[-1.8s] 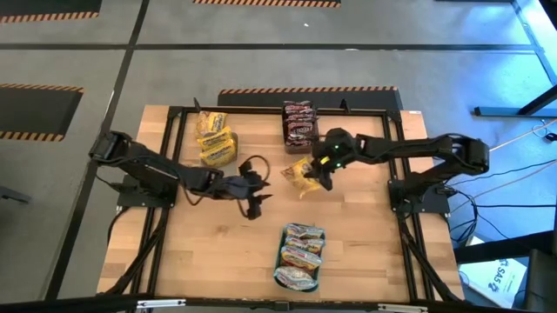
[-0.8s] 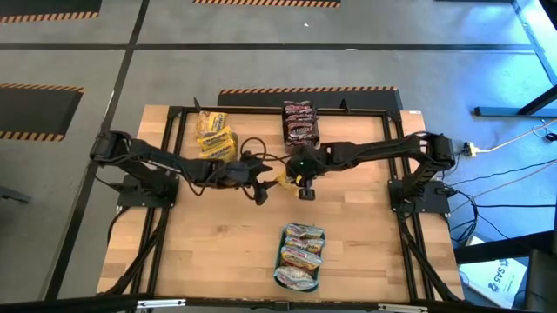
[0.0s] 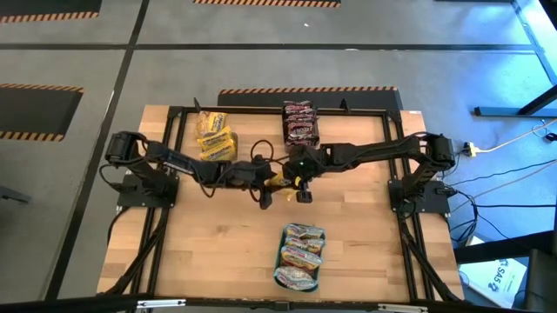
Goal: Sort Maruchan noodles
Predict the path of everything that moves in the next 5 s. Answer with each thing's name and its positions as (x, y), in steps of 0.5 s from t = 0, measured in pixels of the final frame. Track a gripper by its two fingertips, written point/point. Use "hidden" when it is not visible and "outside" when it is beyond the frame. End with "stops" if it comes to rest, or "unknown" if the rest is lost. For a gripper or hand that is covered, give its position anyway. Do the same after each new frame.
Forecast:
yellow noodle packet: (285, 184) (285, 186) (271, 191) (265, 184) (259, 177) (258, 178) (261, 184) stops
robot's left gripper: (282, 178)/(285, 187) (281, 182)/(283, 188) (266, 187)/(268, 194) (251, 181)/(253, 188) (251, 174)/(254, 181) (250, 170)/(254, 181) (237, 172)/(241, 185) (251, 177)/(256, 190) (259, 172)/(263, 186) (264, 181)/(266, 189) (259, 181)/(261, 188)
robot's right gripper: (284, 188)/(284, 182) (291, 192)/(289, 179) (296, 188)/(294, 173) (281, 188)/(279, 173) (260, 186)/(258, 172) (259, 186)/(258, 180) (267, 189)/(266, 184) (267, 190)/(267, 185) (267, 190)/(267, 185) (267, 191)/(266, 185) (274, 195)/(272, 180)

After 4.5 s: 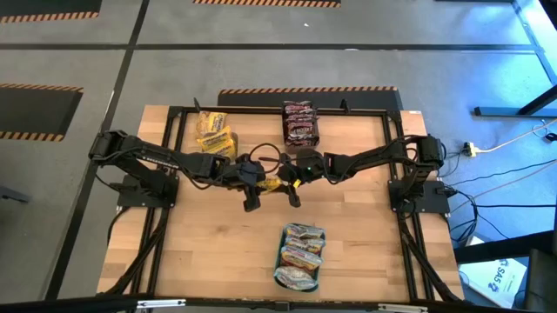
yellow noodle packet: (265, 184) (261, 185) (225, 162) (221, 163) (219, 164) (219, 166) (219, 167) (223, 169) (228, 171) (232, 172) (232, 172)
yellow noodle packet: (215, 138) (215, 138) (215, 138) (215, 138) (215, 138) (215, 137) (216, 136) (222, 137) (229, 138) (235, 139) (235, 139)
yellow noodle packet: (218, 151) (218, 151) (218, 151) (218, 151) (218, 151) (218, 150) (218, 149) (223, 150) (229, 152) (234, 153) (234, 153)
light gray plastic bin: (219, 156) (219, 156) (219, 156) (219, 156) (219, 156) (219, 156) (219, 156) (224, 157) (231, 158) (236, 159) (236, 159)
robot's left gripper: (264, 181)/(266, 189) (259, 181)/(261, 188) (223, 160)/(225, 167) (216, 158)/(218, 165) (219, 159)/(221, 165) (219, 155)/(224, 165) (212, 139)/(219, 148) (188, 141)/(198, 146) (196, 141)/(206, 146) (210, 139)/(219, 145) (199, 114)/(209, 120)
robot's right gripper: (267, 191)/(266, 185) (274, 195)/(272, 180) (284, 192)/(281, 177) (282, 192)/(281, 177) (282, 192)/(280, 177) (283, 192)/(280, 177) (283, 183)/(281, 167) (284, 176)/(282, 160) stops

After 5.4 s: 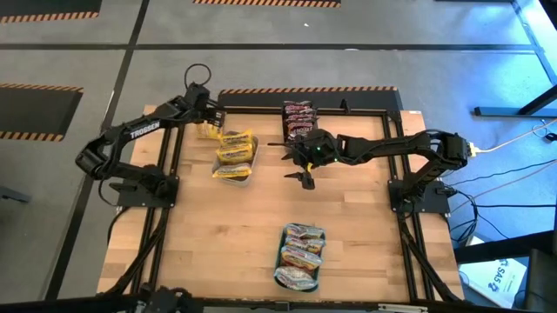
yellow noodle packet: (211, 124) (211, 125) (211, 126) (210, 129) (210, 137) (205, 153) (202, 157) (204, 160) (206, 165) stops
yellow noodle packet: (235, 139) (235, 139) (235, 139) (235, 140) (235, 143) (236, 146) (235, 146) (237, 148) (238, 149) (237, 152) (236, 154)
robot's left gripper: (206, 113)/(214, 115) (210, 124)/(216, 126) (212, 127)/(217, 129) (215, 130)/(218, 131) (212, 140)/(216, 141) (199, 153)/(203, 154) (199, 153)/(202, 154) (203, 156)/(206, 157) (204, 160)/(208, 162) (202, 167)/(206, 168) (208, 187)/(211, 188)

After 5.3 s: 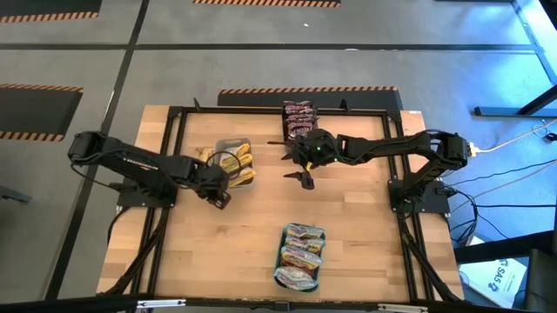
yellow noodle packet: (238, 178) (238, 178) (238, 178) (238, 178) (238, 178) (239, 174) (240, 167) (242, 160) stops
yellow noodle packet: (209, 162) (209, 162) (209, 169) hidden hidden hidden hidden (199, 185) (207, 186) (232, 184) (239, 191)
yellow noodle packet: (235, 156) (235, 156) (235, 156) (235, 156) (235, 156) (238, 152) (243, 146) (248, 139) stops
yellow noodle packet: (236, 165) (236, 165) (236, 166) (236, 166) (236, 166) (238, 162) (241, 156) (245, 150) stops
light gray plastic bin: (234, 164) (234, 164) (234, 164) (234, 164) (234, 164) (237, 161) (241, 154) (245, 148) stops
robot's left gripper: (215, 197)/(218, 198) (199, 169)/(203, 171) (198, 170)/(202, 172) (196, 190)/(199, 192) (200, 192)/(204, 194) (220, 190)/(224, 192) (224, 168)/(228, 169) (198, 175)/(202, 176) (212, 191)/(215, 193) (239, 196)/(242, 197) (228, 193)/(231, 196)

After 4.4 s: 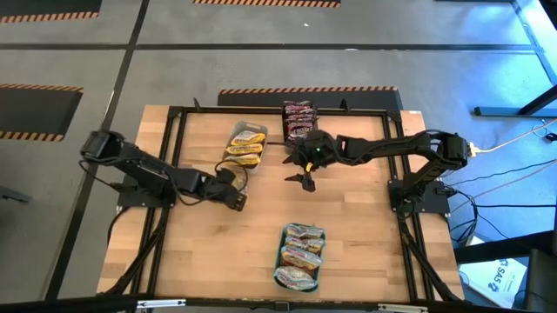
yellow noodle packet: (242, 160) (242, 160) (242, 160) (242, 160) (242, 160) (242, 160) (242, 160) (242, 160) (242, 159) (243, 154) (246, 144)
yellow noodle packet: (231, 183) (238, 190) (240, 191) (243, 191) (246, 192) (247, 190) (247, 191) (248, 194) (243, 175) (243, 158) (245, 142)
yellow noodle packet: (248, 139) (248, 139) (248, 139) (248, 139) (248, 139) (248, 139) (248, 139) (248, 139) (248, 139) (249, 134) (250, 124)
yellow noodle packet: (245, 150) (245, 150) (245, 150) (245, 150) (245, 150) (245, 150) (245, 150) (245, 150) (245, 150) (246, 144) (248, 134)
light gray plastic bin: (245, 148) (245, 148) (245, 148) (245, 148) (245, 148) (245, 148) (245, 148) (245, 148) (245, 148) (246, 142) (248, 133)
robot's left gripper: (234, 195)/(237, 197) (233, 193)/(236, 196) (225, 195)/(227, 198) (230, 196)/(232, 199) (233, 195)/(234, 198) (234, 197)/(236, 200) (237, 196)/(239, 199) (238, 197)/(240, 200) (228, 181)/(229, 184) (228, 177)/(229, 180) (228, 176)/(229, 179)
robot's right gripper: (285, 180)/(283, 165) (280, 183)/(280, 169) (263, 190)/(270, 179) (249, 193)/(257, 184) (244, 197)/(253, 188) (239, 198)/(246, 189) (243, 195)/(248, 190) (245, 197)/(248, 192) (250, 181)/(251, 176) (247, 163)/(248, 157) (251, 147)/(253, 141)

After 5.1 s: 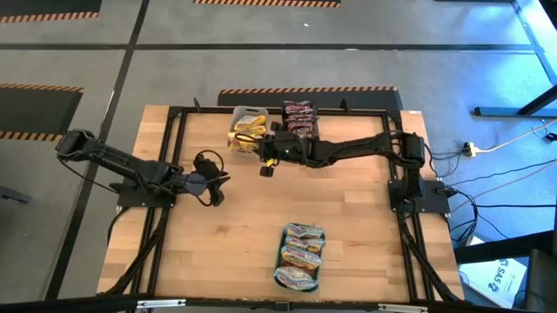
yellow noodle packet: (245, 139) (249, 133) (253, 126) (250, 120) stops
robot's left gripper: (228, 174)/(230, 178) (239, 159)/(241, 162) (238, 144)/(239, 147) (236, 132)/(238, 135) (238, 128)/(240, 131) (230, 121)/(233, 124) (230, 125)/(232, 128) (230, 126)/(232, 129) (233, 130)/(234, 133) (239, 141)/(240, 143) (244, 163)/(244, 163)
robot's right gripper: (251, 147)/(253, 141) (264, 134)/(265, 127) (265, 132)/(267, 126) (256, 137)/(257, 131) (257, 141)/(257, 135) (255, 143)/(255, 138) (252, 147)/(252, 141) (246, 151)/(247, 138) (273, 146)/(273, 139) (307, 153)/(308, 153) (333, 162)/(333, 162)

